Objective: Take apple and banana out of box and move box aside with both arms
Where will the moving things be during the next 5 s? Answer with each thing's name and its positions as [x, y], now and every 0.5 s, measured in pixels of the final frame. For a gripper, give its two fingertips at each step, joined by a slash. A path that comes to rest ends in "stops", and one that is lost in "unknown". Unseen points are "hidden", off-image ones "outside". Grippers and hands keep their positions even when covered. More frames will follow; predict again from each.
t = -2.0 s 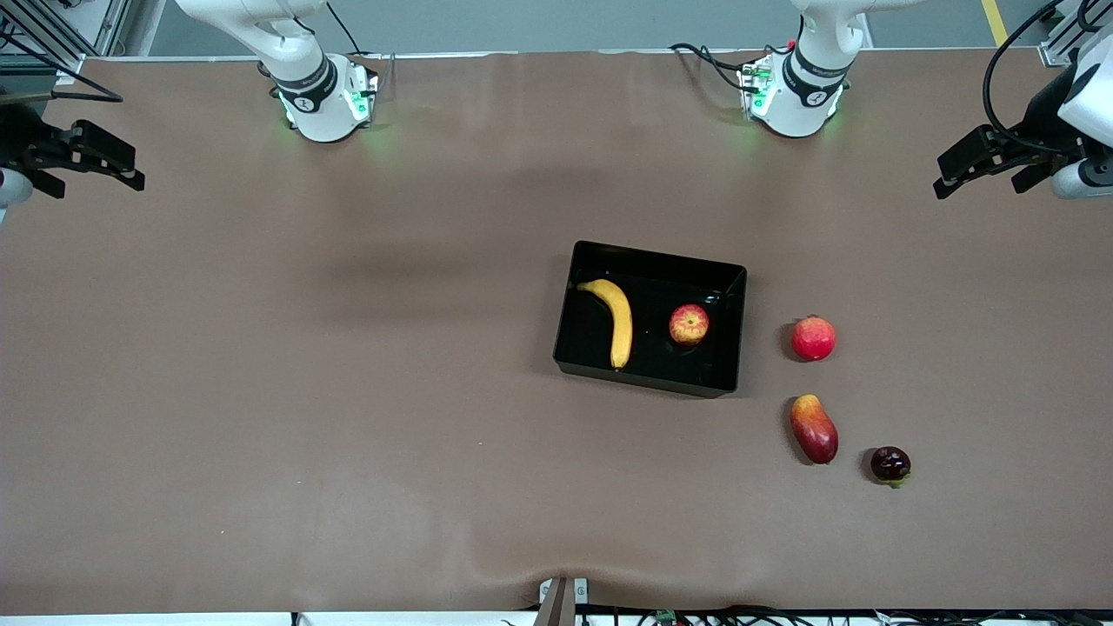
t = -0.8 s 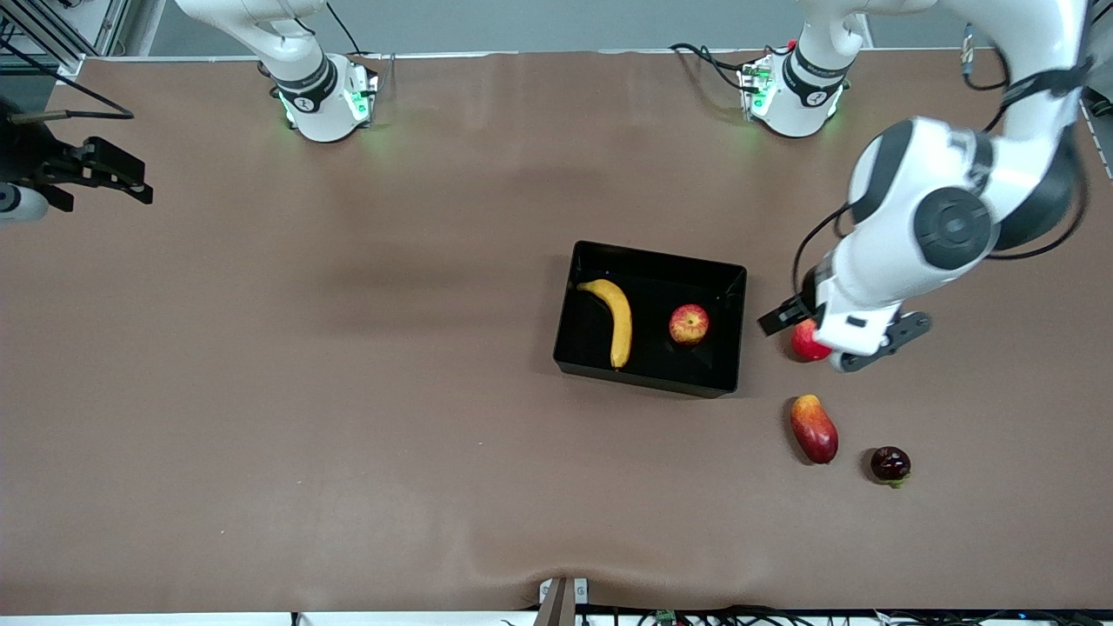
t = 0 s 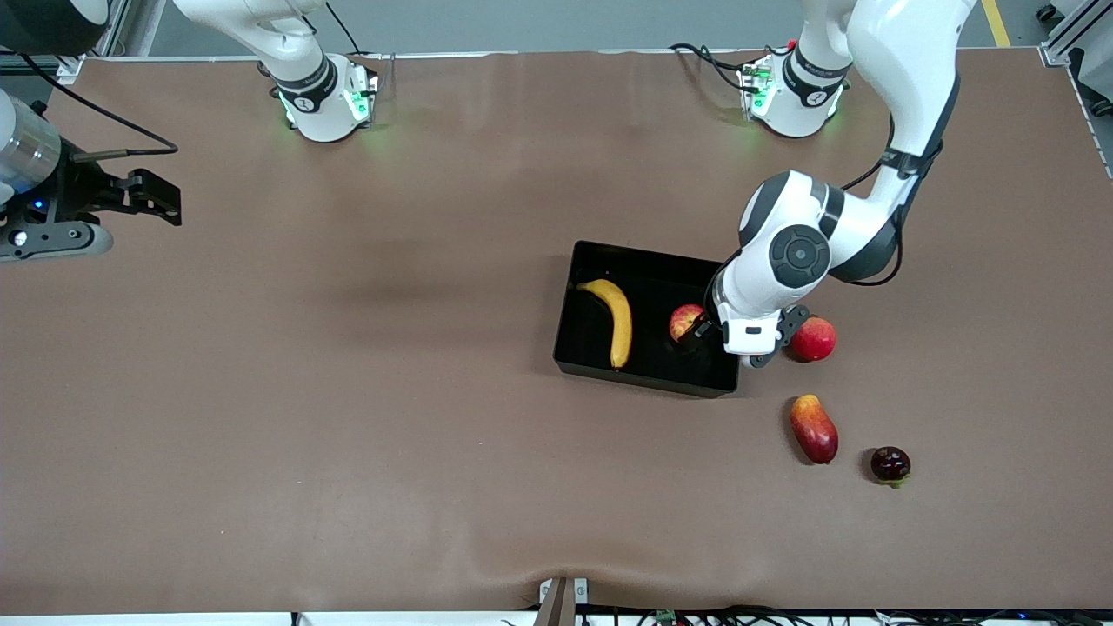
red-yellow apple: [689, 323] [689, 323] [694, 322] [701, 320] [783, 325] [879, 353] [897, 377] stops
robot's left gripper: [687, 338]/[720, 304] [678, 338]/[708, 306] [676, 338]/[702, 311] [682, 338]/[708, 313] [764, 332]/[798, 306] [877, 364]/[911, 343] [892, 387]/[924, 373] [885, 393]/[921, 377] [873, 369]/[916, 349] [795, 341]/[842, 321] [673, 316]/[723, 307]
robot's right gripper: [102, 227]/[177, 219] [97, 230]/[172, 222] [95, 230]/[170, 223] [95, 230]/[170, 223] [94, 230]/[169, 223] [87, 230]/[162, 224] [61, 252]/[136, 250] [44, 280]/[118, 280] [68, 286]/[138, 284] [68, 287]/[138, 285] [83, 298]/[151, 296]

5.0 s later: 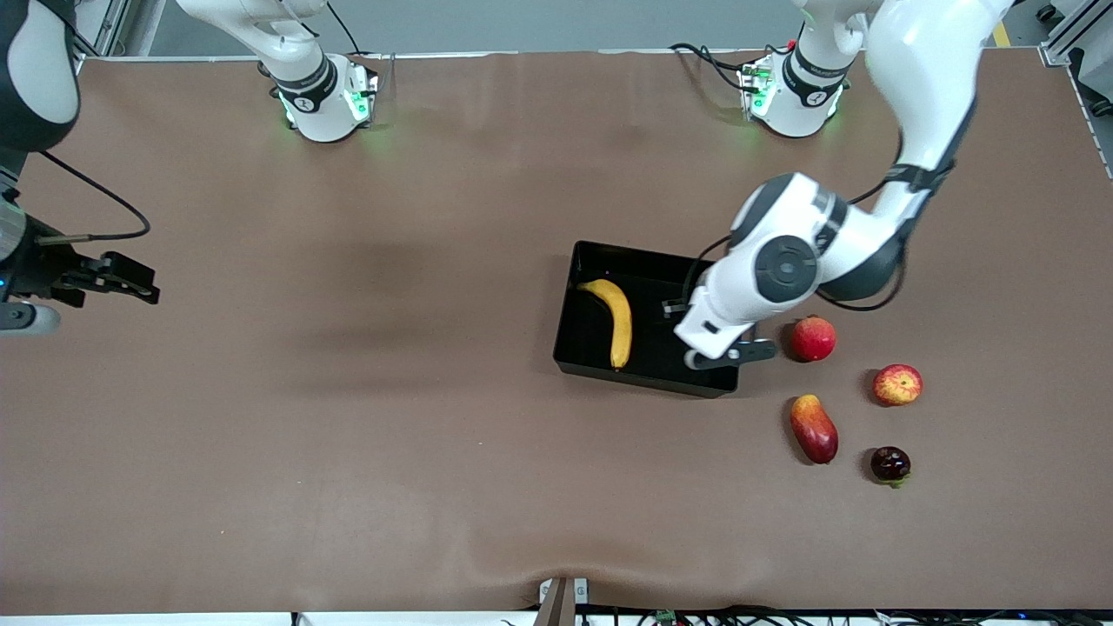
yellow banana: [616, 320] [616, 320] [616, 320] [616, 321] [622, 323] [678, 327] [769, 330] [861, 323] [854, 320] [867, 326] [868, 327]
robot's left gripper: [664, 317]/[713, 309] [602, 330]/[647, 325] [590, 324]/[633, 322] [599, 322]/[625, 321] [615, 321]/[634, 320] [658, 330]/[680, 328] [769, 330]/[793, 329] [855, 321]/[877, 323] [847, 320]/[866, 323] [861, 329]/[879, 332] [868, 337]/[916, 345]
robot's right gripper: [86, 301]/[155, 298] [137, 314]/[204, 307] [206, 322]/[269, 307] [298, 312]/[357, 291] [366, 342]/[419, 326] [405, 341]/[458, 333] [488, 330]/[538, 328] [540, 317]/[586, 317] [546, 320]/[580, 321] [572, 316]/[574, 316] [564, 323]/[567, 323]

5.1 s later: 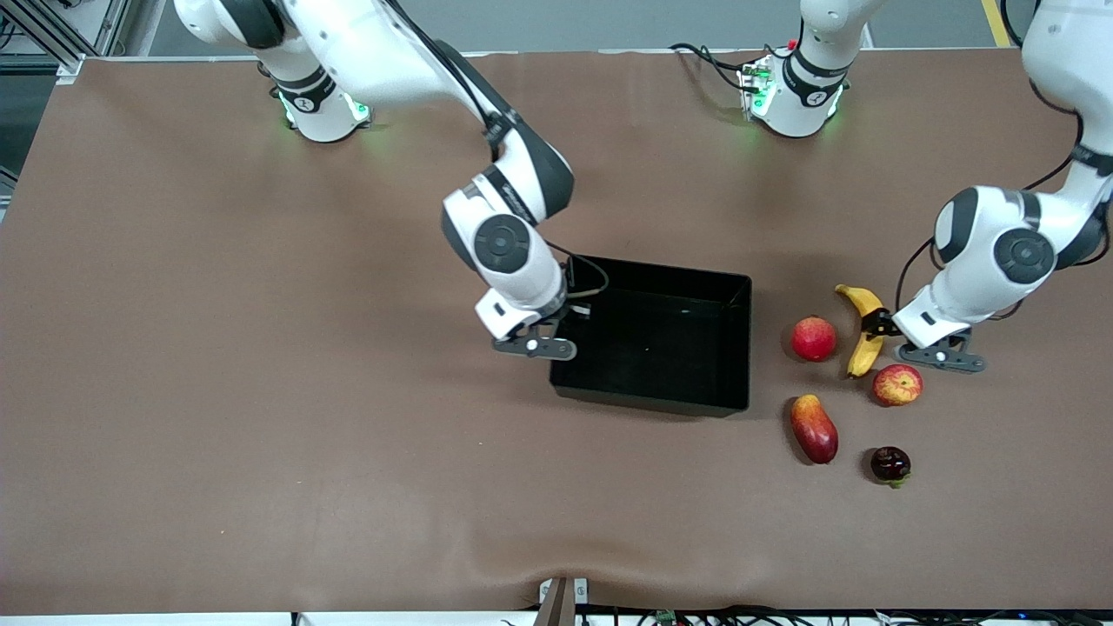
black box: [654, 336] [554, 372] [386, 379] [258, 355] [194, 328] [199, 346] [207, 355] stops
robot's left gripper: [872, 337]/[922, 345] [934, 315]/[996, 314] [1014, 277]/[1092, 273] [1007, 257]/[1089, 255] [990, 244]/[1070, 245] [986, 232]/[1069, 231] [978, 204]/[1058, 202] [949, 200]/[1027, 197] [951, 197]/[1029, 194] stops
robot's right gripper: [560, 323]/[562, 324] [457, 352]/[460, 352] [298, 367]/[300, 367] [182, 350]/[184, 350] [114, 329]/[116, 329] [126, 347]/[128, 347] [108, 354]/[129, 353] [64, 381]/[111, 378] [121, 365]/[167, 366] [111, 316]/[161, 318] [102, 271]/[159, 280]

